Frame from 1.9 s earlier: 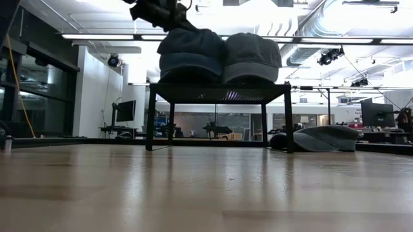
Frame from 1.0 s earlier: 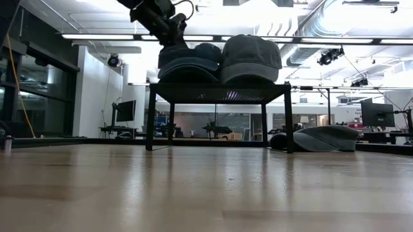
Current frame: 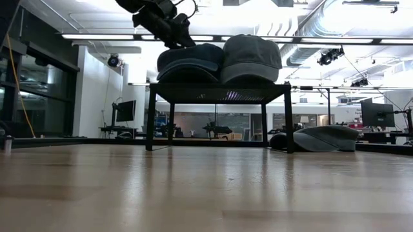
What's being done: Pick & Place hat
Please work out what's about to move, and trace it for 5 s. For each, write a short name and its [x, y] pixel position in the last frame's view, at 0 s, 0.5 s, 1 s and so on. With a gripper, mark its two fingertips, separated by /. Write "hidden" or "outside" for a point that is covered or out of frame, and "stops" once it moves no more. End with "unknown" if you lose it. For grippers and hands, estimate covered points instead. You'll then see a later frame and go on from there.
robot's left gripper: [195, 59]/[198, 51] [197, 44]/[200, 34] [204, 19]/[207, 7] [209, 0]/outside [208, 1]/outside [209, 1]/outside [205, 5]/outside [202, 8]/outside [200, 10]/outside stops
robot's right gripper: outside outside outside [285, 0]/[294, 5] [315, 31]/[327, 31] [323, 46]/[334, 45] [321, 84]/[333, 84] [331, 115]/[344, 114] [325, 121]/[343, 122] [340, 127]/[360, 126] [336, 139]/[357, 141]

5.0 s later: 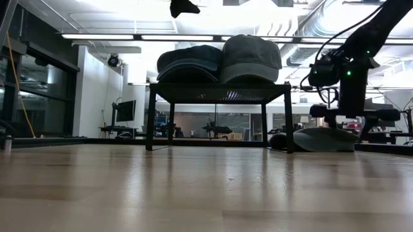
gray cap: [317, 140] [327, 130] [336, 120] [335, 82] [327, 24] [282, 15] [246, 9] [243, 18] [246, 28] [248, 38] [248, 47]
robot's left gripper: [198, 12]/outside [198, 12]/outside [198, 12]/outside [198, 10]/outside [202, 7]/outside [208, 0]/outside [206, 5]/outside [206, 6]/outside [206, 6]/outside [207, 5]/outside [208, 2]/outside
robot's right gripper: [336, 139]/[357, 141] [337, 141]/[344, 142] [336, 122]/[337, 122] [336, 54]/[336, 54] outside outside outside outside outside [257, 13]/[258, 13] [256, 34]/[256, 34]

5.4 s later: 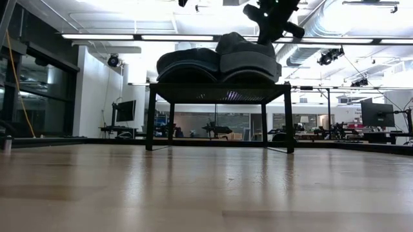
robot's left gripper: outside outside outside outside outside outside [147, 26]/[142, 5] [126, 60]/[121, 39] [124, 73]/[121, 54] [124, 76]/[120, 57] [122, 84]/[119, 66]
robot's right gripper: [258, 48]/[258, 48] [255, 52]/[255, 52] [249, 53]/[252, 54] [248, 24]/[254, 29] outside outside outside/[302, 13] [290, 18]/[290, 31] [295, 23]/[292, 37] [311, 44]/[308, 57] [317, 59]/[315, 68]

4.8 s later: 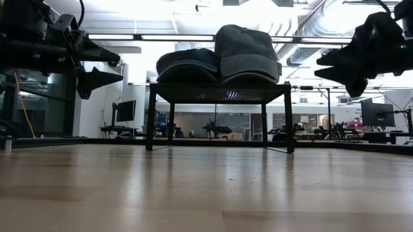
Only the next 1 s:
robot's left gripper: [122, 82]/[120, 63] [118, 88]/[115, 70] [112, 93]/[105, 73]

